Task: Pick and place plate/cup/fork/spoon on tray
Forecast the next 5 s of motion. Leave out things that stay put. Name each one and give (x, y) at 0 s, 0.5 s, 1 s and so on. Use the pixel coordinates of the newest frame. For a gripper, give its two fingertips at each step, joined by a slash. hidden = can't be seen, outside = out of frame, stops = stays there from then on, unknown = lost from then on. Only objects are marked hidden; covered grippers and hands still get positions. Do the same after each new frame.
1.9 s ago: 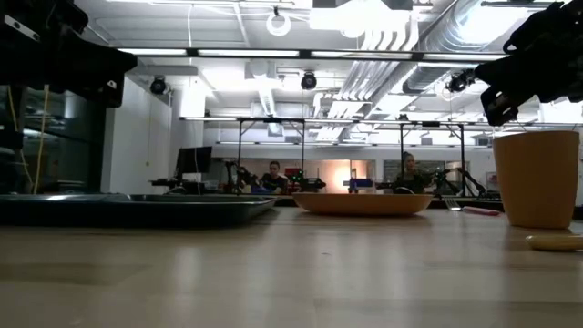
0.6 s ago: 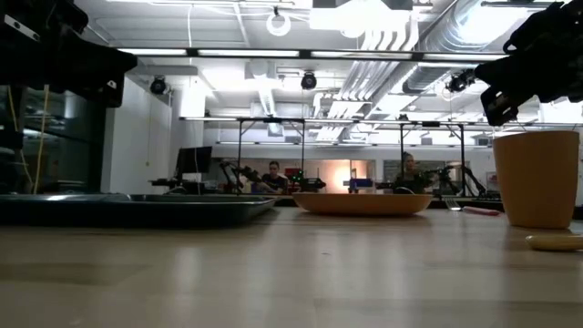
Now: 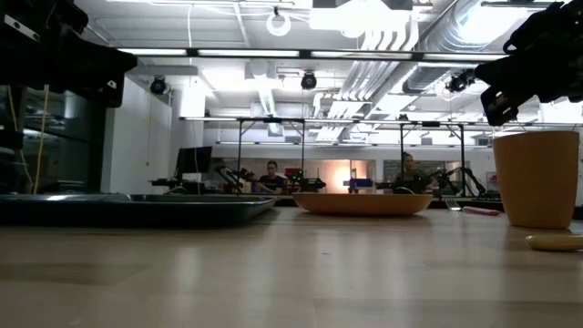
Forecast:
orange plate: (363, 204) (363, 204) (363, 204) (363, 204) (363, 204) (363, 204) (362, 198) (332, 118) (242, 157) (205, 174) (181, 185)
right gripper: (475, 68)/(475, 75) (472, 45)/(473, 51) (455, 21)/(457, 26) (438, 65)/(436, 68) (437, 138)/(424, 134) (436, 210)/(413, 200) (432, 195)/(423, 189) (394, 119)/(387, 112) (303, 146)/(298, 142) (272, 166)/(266, 160) (256, 183)/(248, 176)

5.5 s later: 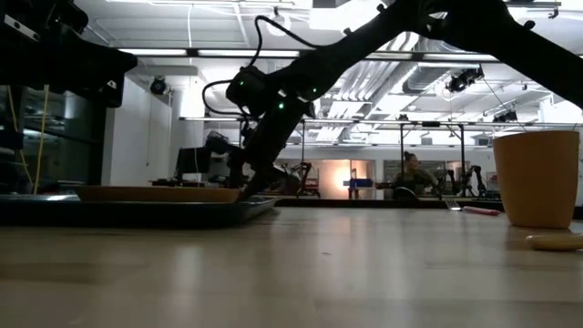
fork with pink handle: (473, 209) (473, 209) (473, 209) (469, 209) (464, 209) (460, 209) (421, 185) (383, 161) (336, 144) (258, 152) (237, 184)
right gripper: (240, 201)/(230, 191) (313, 146)/(330, 139) (452, 184)/(469, 178) (455, 194)/(470, 189) (458, 203)/(472, 200) (461, 213)/(473, 211) (424, 188)/(435, 187) (387, 163)/(397, 163) (343, 145)/(351, 145) (267, 155)/(272, 153) (253, 187)/(259, 185)

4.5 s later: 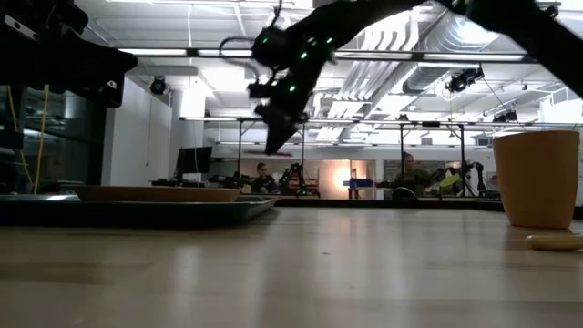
fork with pink handle: (258, 152) (237, 184) (250, 176) (274, 143) (278, 124) (203, 159) (136, 194) (119, 201) (130, 202) (140, 203) (145, 203)
right gripper: (267, 155)/(272, 153) (253, 187)/(259, 185) (271, 177)/(276, 176) (301, 145)/(306, 143) (310, 126)/(316, 124) (234, 164)/(242, 161) (166, 202)/(175, 199) (158, 206)/(169, 204) (167, 206)/(178, 205) (177, 207)/(188, 205) (187, 196)/(199, 195)

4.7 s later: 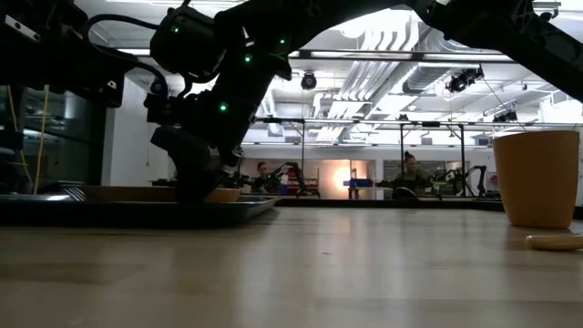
spoon with yellow handle: (565, 242) (565, 242) (565, 242) (565, 242) (565, 242) (565, 242) (565, 242) (549, 206) (372, 20) (209, 4) (210, 16)
left gripper: (137, 57)/(137, 64) (137, 57)/(137, 64) (137, 57)/(137, 64) (137, 57)/(137, 64) (137, 57)/(137, 64) (137, 57)/(137, 64) (137, 57)/(137, 64) (137, 57)/(137, 64) (137, 57)/(137, 64) (146, 62)/(146, 68) (147, 34)/(154, 39)
right gripper: (180, 207)/(192, 205) (191, 189)/(203, 188) (200, 174)/(212, 175) outside outside outside outside outside outside (196, 0)/(202, 0) (197, 10)/(203, 13)

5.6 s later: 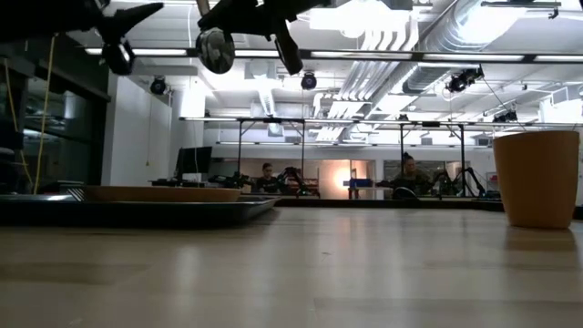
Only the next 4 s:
spoon with yellow handle: (211, 31) (217, 16) (220, 13) (220, 20) (217, 32) (212, 38) (212, 2) hidden hidden
left gripper: (148, 0)/(164, 5) (170, 0)/(180, 1) (191, 0)/(197, 0) (203, 0)/(206, 0) (201, 0)/(203, 0) outside outside outside outside
right gripper: (198, 22)/(204, 28) (201, 6)/(207, 11) (204, 4)/(210, 9) (212, 9)/(217, 17) (226, 14)/(233, 25) (255, 13)/(270, 37) (264, 0)/(256, 11) outside (242, 0)/(246, 1)

